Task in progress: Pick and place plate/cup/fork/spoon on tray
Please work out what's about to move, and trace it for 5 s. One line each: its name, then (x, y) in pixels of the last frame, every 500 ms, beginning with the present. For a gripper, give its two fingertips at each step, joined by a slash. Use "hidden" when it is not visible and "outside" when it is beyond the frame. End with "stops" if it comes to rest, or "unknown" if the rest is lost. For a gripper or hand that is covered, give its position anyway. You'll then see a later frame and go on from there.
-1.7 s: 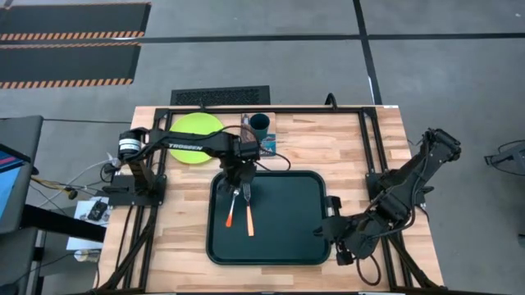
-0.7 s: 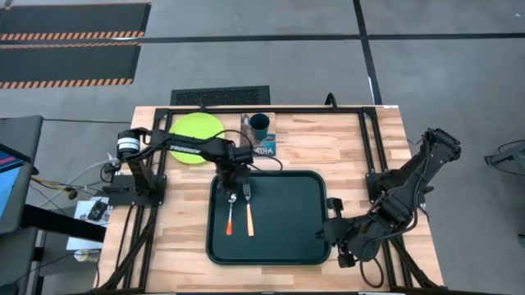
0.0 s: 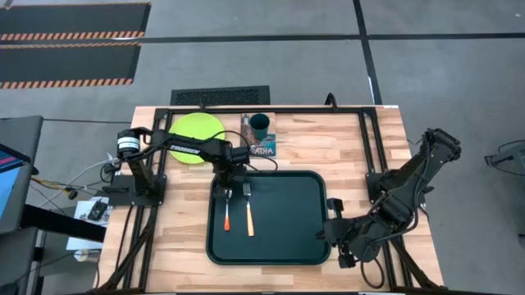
robot's left gripper: (229, 187)/(229, 189) (229, 185)/(229, 189) (231, 181)/(231, 188) (257, 188)/(258, 195) (261, 194)/(262, 199) (261, 200)/(261, 200) (260, 204)/(260, 204) (259, 208)/(259, 208) (249, 206)/(249, 206) (245, 206)/(245, 206) (242, 204)/(242, 204)
robot's right gripper: (317, 240)/(316, 236) (316, 240)/(316, 236) (316, 240)/(316, 236) (316, 240)/(316, 236) (311, 237)/(311, 233) (301, 213)/(301, 211) (301, 223)/(301, 223) stops

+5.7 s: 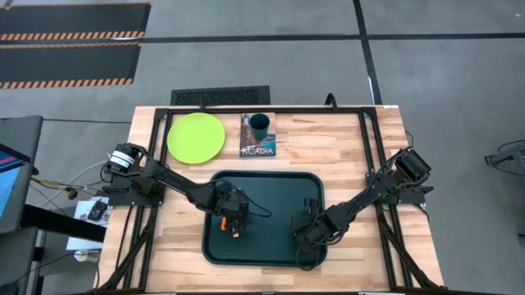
robot's left gripper: (240, 210)/(240, 210) (244, 209)/(244, 209) (269, 201)/(269, 201) (222, 156)/(227, 161) (199, 150)/(208, 148) (199, 159)/(204, 154) (202, 162)/(206, 155) (202, 162)/(205, 157) (204, 153)/(207, 150) (204, 109)/(208, 109) (186, 95)/(195, 97)
robot's right gripper: (299, 224)/(299, 223) (299, 224)/(299, 223) (297, 224)/(298, 222) (300, 226)/(300, 218) (306, 233)/(305, 223) (303, 235)/(303, 225) (303, 233)/(303, 224) (302, 232)/(302, 223) (302, 231)/(302, 222) (300, 225)/(300, 217) (295, 211)/(296, 203)

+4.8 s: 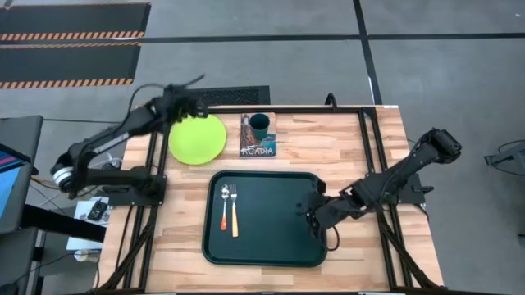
robot's left gripper: (190, 101)/(196, 101) (180, 102)/(190, 106) (182, 106)/(190, 111) (184, 108)/(192, 112) (190, 106)/(198, 109) (187, 108)/(196, 109) (222, 116)/(228, 118) (209, 131)/(217, 131) (211, 127)/(219, 130) (213, 145)/(221, 151) (211, 152)/(219, 159)
robot's right gripper: (296, 216)/(297, 207) (296, 205)/(297, 198) (297, 204)/(299, 197) (298, 204)/(300, 196) (297, 200)/(299, 193) (298, 198)/(300, 191) (296, 198)/(298, 191) (294, 189)/(297, 183) (294, 194)/(296, 186) (295, 197)/(296, 190) (295, 198)/(296, 191)

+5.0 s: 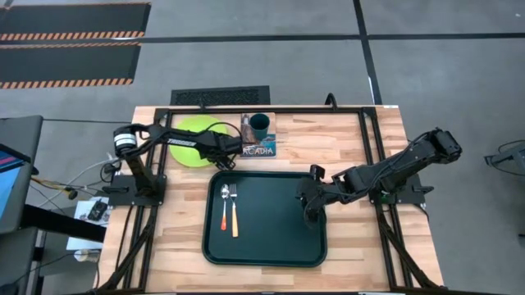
lime green plate: (198, 141) (189, 137) (193, 139) (202, 143) (218, 145) (267, 174) (272, 197) (273, 209) (272, 214) (272, 214) (275, 218)
robot's left gripper: (211, 152)/(219, 159) (209, 151)/(209, 151) (213, 151)/(213, 151) (217, 148)/(217, 148) (228, 157)/(228, 157) (261, 193)/(261, 193) (267, 221)/(267, 221) (267, 233)/(267, 233) (264, 238)/(264, 238) (267, 244)/(267, 244) (268, 246)/(268, 246)
robot's right gripper: (295, 198)/(296, 191) (295, 198)/(296, 191) (295, 199)/(296, 191) (296, 203)/(298, 196) (309, 226)/(310, 218) (338, 252)/(338, 244) stops

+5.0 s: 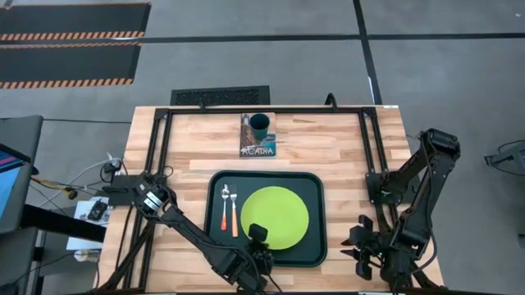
dark teal cup: (259, 126) (259, 126) (259, 126) (259, 126) (259, 126) (259, 126) (259, 126) (259, 126) (260, 125) (262, 124) (277, 133)
robot's left gripper: (268, 246)/(268, 246) (266, 250)/(266, 250) (268, 252)/(266, 257) (270, 252)/(268, 258) (267, 229)/(267, 235) (256, 134)/(260, 139) (249, 87)/(258, 93) (252, 106)/(260, 114) (253, 112)/(259, 118) (255, 115)/(255, 115) (279, 127)/(279, 127)

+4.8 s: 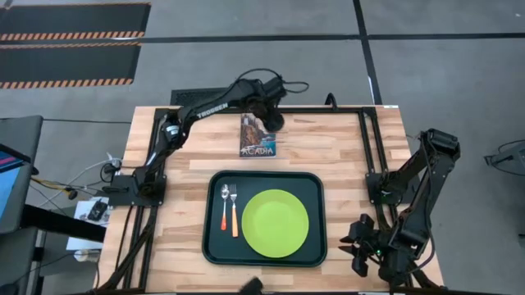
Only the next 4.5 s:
dark teal cup: (272, 122) (285, 149) (297, 176) (299, 184) (300, 184) (300, 180) (299, 181) stops
robot's left gripper: (267, 114)/(267, 114) (295, 158)/(295, 158) (299, 171)/(299, 171) (297, 173)/(297, 173) (300, 172)/(300, 172) (298, 170)/(298, 170) (296, 172)/(296, 172) (296, 172)/(296, 173) (298, 167)/(301, 175) (302, 168)/(304, 178)

